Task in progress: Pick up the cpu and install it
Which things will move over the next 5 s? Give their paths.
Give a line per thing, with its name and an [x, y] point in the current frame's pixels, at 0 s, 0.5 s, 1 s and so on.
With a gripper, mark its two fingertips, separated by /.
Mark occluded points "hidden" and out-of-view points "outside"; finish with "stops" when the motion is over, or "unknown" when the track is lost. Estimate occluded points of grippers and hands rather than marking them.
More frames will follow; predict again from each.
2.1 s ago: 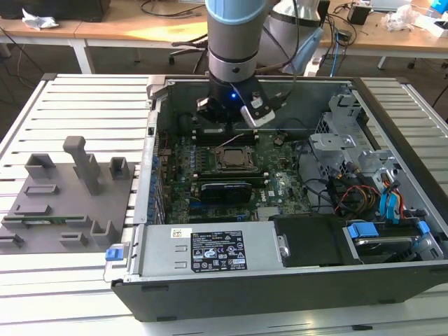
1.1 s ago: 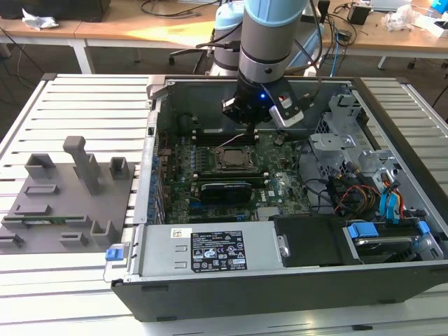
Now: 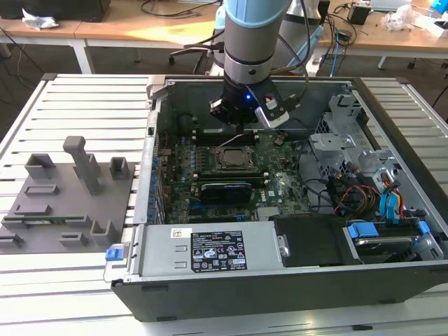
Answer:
gripper: [239, 132]/[239, 132] [239, 132]/[239, 132] [238, 133]/[238, 133] [238, 134]/[237, 134] [237, 134]/[237, 134] [238, 135]/[237, 135] [238, 136]/[237, 136] [236, 137]/[236, 137] [237, 137]/[236, 137] [234, 138]/[234, 138] [232, 139]/[232, 139]

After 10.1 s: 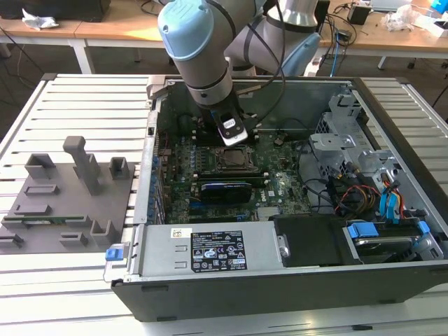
gripper: [235, 144]/[234, 144] [235, 145]/[235, 145] [236, 146]/[236, 146] [238, 146]/[238, 146] [238, 145]/[238, 145] [238, 144]/[238, 144] [238, 143]/[238, 143] [239, 141]/[239, 141] [240, 148]/[240, 148] [241, 154]/[241, 154] [241, 160]/[241, 160]

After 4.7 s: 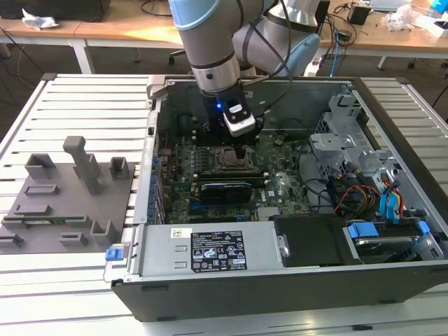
gripper: [241, 157]/[241, 157] [240, 163]/[240, 163] [240, 164]/[240, 164] [239, 160]/[239, 160] [239, 158]/[239, 158] [232, 159]/[232, 159] [227, 159]/[227, 159] [227, 156]/[226, 156] [227, 152]/[226, 152] [227, 150]/[227, 150] [232, 150]/[232, 150]

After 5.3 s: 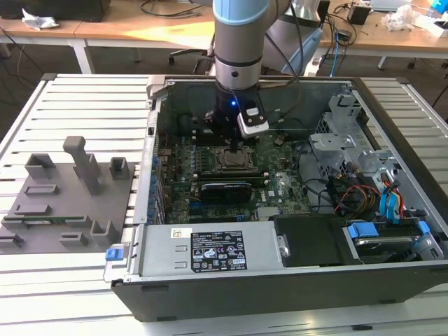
gripper: [234, 151]/[234, 151] [236, 155]/[235, 155] [236, 157]/[236, 156] [237, 152]/[236, 152] [237, 152]/[236, 152] [237, 152]/[236, 152] [237, 152]/[237, 152] [241, 152]/[241, 152] stops

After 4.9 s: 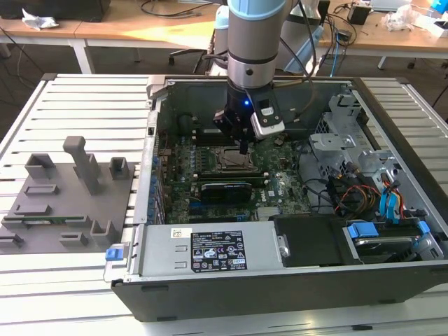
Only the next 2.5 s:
gripper: [243, 153]/[243, 153] [244, 154]/[243, 153] [244, 155]/[244, 155] [244, 158]/[244, 158] [244, 160]/[244, 160] [244, 162]/[244, 162]

